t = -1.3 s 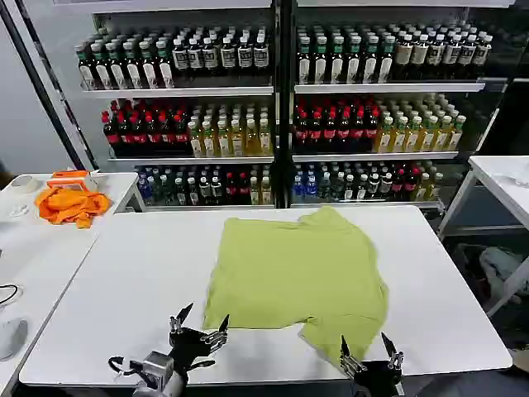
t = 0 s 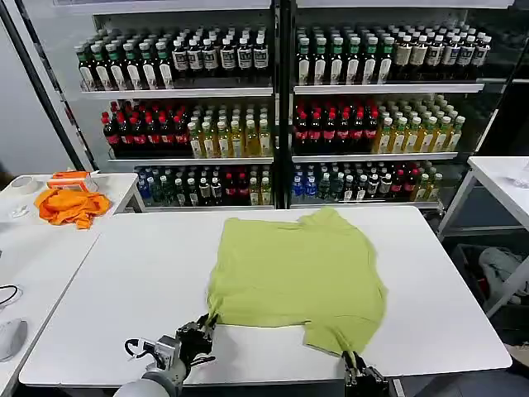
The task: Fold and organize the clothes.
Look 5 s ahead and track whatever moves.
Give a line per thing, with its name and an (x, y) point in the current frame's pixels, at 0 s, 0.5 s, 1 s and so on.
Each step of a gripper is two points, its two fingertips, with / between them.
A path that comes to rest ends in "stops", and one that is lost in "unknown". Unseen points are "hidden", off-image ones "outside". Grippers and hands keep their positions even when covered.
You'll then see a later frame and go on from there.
green t-shirt: (299, 275) (297, 272) (295, 268) (293, 264) (292, 262) (293, 262) (293, 262) (293, 262) (293, 265) (293, 274) (291, 285)
robot's left gripper: (213, 324)/(213, 324) (213, 331)/(213, 331) (208, 321)/(209, 321) (210, 304)/(211, 304) (212, 282)/(216, 284) (203, 270)/(228, 280) (204, 283)/(222, 289) (215, 291)/(215, 292) (216, 294)/(217, 294) (217, 302)/(218, 302) (213, 332)/(213, 332)
robot's right gripper: (353, 352)/(353, 352) (363, 336)/(363, 336) (369, 309)/(369, 309) (365, 280)/(365, 280) (358, 266)/(366, 264) (349, 272)/(377, 264) (354, 294)/(383, 289) (369, 301)/(369, 301) (372, 302)/(372, 302) (380, 307)/(380, 307) (385, 330)/(385, 330)

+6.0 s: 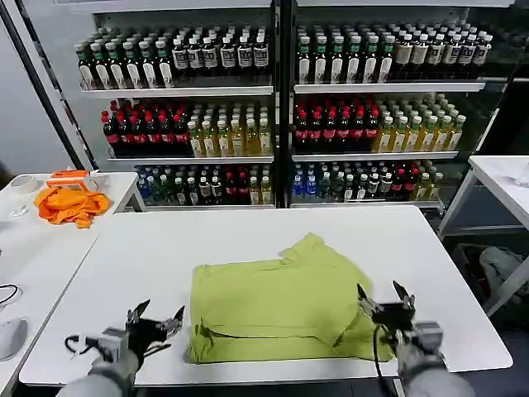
green t-shirt: (286, 308) (286, 308) (286, 308) (286, 308) (285, 307) (285, 307) (284, 311) (284, 319) (284, 325) stops
robot's left gripper: (153, 308)/(183, 315) (175, 274)/(201, 278) (190, 265)/(215, 269) (205, 272)/(206, 272) (204, 276)/(204, 276) (208, 271)/(208, 271) (206, 271)/(206, 271) (202, 287)/(203, 287) (195, 309)/(195, 309) (180, 313)/(207, 318) (168, 303)/(198, 302)
robot's right gripper: (360, 277)/(390, 275) (329, 245)/(354, 244) (321, 234)/(325, 234) (319, 240)/(319, 240) (317, 246)/(317, 246) (319, 243)/(319, 243) (332, 232)/(332, 232) (344, 253)/(344, 253) (353, 277)/(353, 277) (338, 295)/(367, 293) (337, 304)/(366, 301)

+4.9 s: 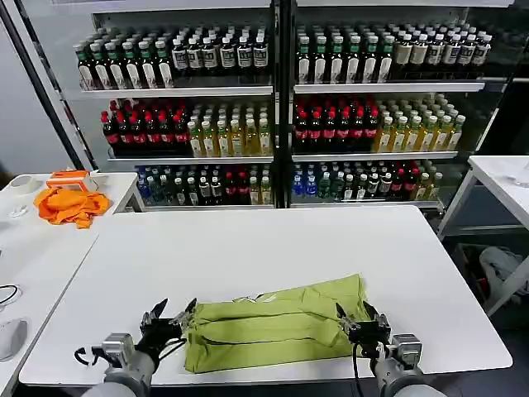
green t-shirt: (286, 328) (286, 328) (286, 328) (288, 327) (272, 323) (244, 318) (215, 313) (231, 316) (248, 318) stops
robot's left gripper: (168, 299)/(197, 300) (181, 321)/(210, 316) (191, 329)/(215, 324) (203, 330)/(204, 330) (202, 326)/(202, 326) (160, 298)/(161, 298) (129, 268)/(130, 268) (209, 269)/(209, 269) (277, 299)/(304, 300) (284, 304)/(313, 312) (206, 286)/(233, 285)
robot's right gripper: (339, 303)/(368, 300) (333, 308)/(363, 305) (331, 306)/(361, 304) (328, 305)/(357, 303) (330, 301)/(359, 299) (329, 295)/(358, 294) (332, 294)/(361, 293) (338, 296)/(368, 296) (342, 294)/(371, 295) (342, 292)/(371, 292) (340, 290)/(369, 290)

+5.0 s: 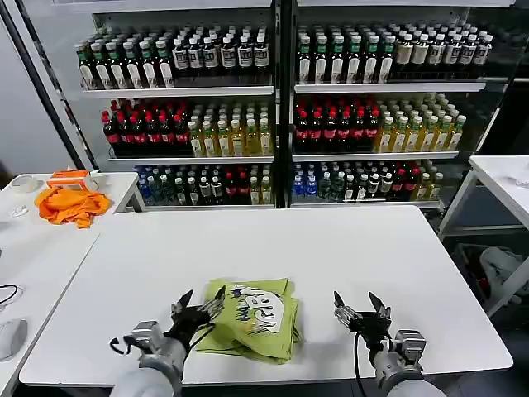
green t-shirt: (248, 318) (248, 318) (249, 318) (249, 316) (247, 316) (244, 315) (243, 315) (241, 315) (184, 297) (154, 289) (182, 294)
robot's left gripper: (206, 286)/(233, 285) (202, 311)/(227, 306) (215, 317)/(239, 311) (210, 311)/(229, 305) (190, 295)/(213, 293) (200, 293)/(220, 292) (212, 303)/(214, 303) (214, 302)/(214, 302) (190, 285)/(190, 285) (114, 247)/(115, 247) (203, 282)/(204, 282)

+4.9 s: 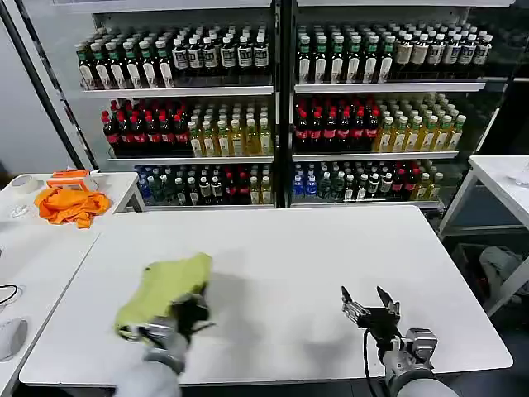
green t-shirt: (164, 292) (240, 299) (248, 301) (250, 300) (260, 296) (269, 291) (278, 288) (284, 286) stops
robot's left gripper: (181, 276)/(181, 276) (267, 294)/(294, 305) (286, 271)/(316, 279) (203, 249)/(233, 250) (166, 258)/(197, 255) (157, 262)/(189, 258) (159, 266)/(190, 262) (168, 267)/(199, 265) (168, 268)/(201, 268) (167, 268)/(200, 270) (165, 270)/(199, 273)
robot's right gripper: (347, 285)/(377, 285) (347, 284)/(376, 284) (334, 283)/(363, 282) (298, 288)/(324, 288) (297, 289)/(297, 289) (298, 283)/(298, 283) (307, 259)/(331, 254) (322, 255)/(348, 249) (349, 268)/(381, 264) (367, 271)/(403, 269) (374, 270)/(412, 268)

